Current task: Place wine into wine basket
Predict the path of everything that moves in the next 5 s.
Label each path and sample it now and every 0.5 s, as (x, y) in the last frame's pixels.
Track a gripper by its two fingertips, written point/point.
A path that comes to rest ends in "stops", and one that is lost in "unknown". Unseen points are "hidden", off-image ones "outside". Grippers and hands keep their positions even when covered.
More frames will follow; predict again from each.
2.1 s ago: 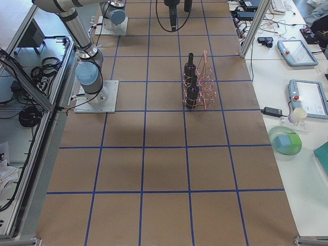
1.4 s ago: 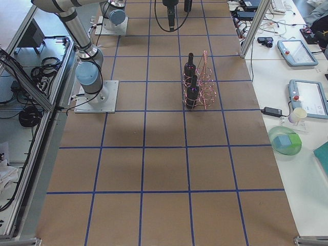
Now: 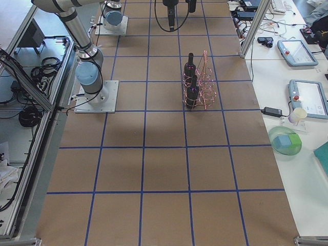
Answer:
dark wine bottle: (192, 2) (188, 11) (184, 18) (179, 23) (174, 29) (171, 31) (169, 32) stops
robot's left gripper: outside outside (184, 7)/(185, 9) (178, 15)/(178, 17) (175, 17)/(176, 19) (174, 17)/(175, 19) (174, 18)/(174, 20) (173, 17)/(174, 21) (173, 9)/(174, 15) outside outside

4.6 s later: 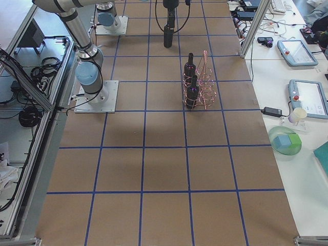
robot's right gripper: (172, 23)/(172, 33) (170, 25)/(170, 35) (173, 16)/(174, 25) (168, 10)/(167, 19) (168, 9)/(165, 17) (168, 12)/(166, 20) (169, 17)/(167, 24) (169, 20)/(168, 25) (169, 21)/(169, 24) (174, 19)/(173, 21) (176, 19)/(175, 22)

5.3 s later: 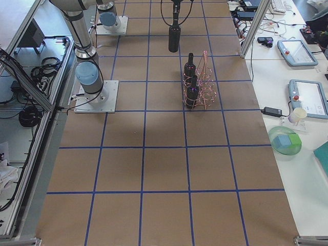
dark wine bottle: (174, 35) (175, 43) (178, 51) (185, 55) (190, 59) (193, 63) (196, 67) (197, 71) (196, 74) (195, 79) (192, 80)
robot's right gripper: (176, 21)/(176, 24) (176, 27)/(176, 31) (180, 34)/(179, 38) (189, 38)/(189, 42) (196, 44)/(196, 49) (200, 50)/(200, 54) (201, 54)/(202, 58) (201, 57)/(201, 61) (201, 62)/(201, 66) (200, 67)/(200, 71) (199, 66)/(200, 72)

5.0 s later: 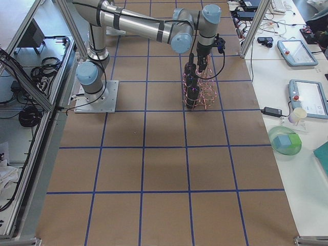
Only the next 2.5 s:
robot's right gripper: (199, 66)/(200, 72) (199, 58)/(201, 69) (188, 40)/(190, 52) (176, 26)/(178, 37) (174, 25)/(176, 36) (178, 26)/(179, 36)

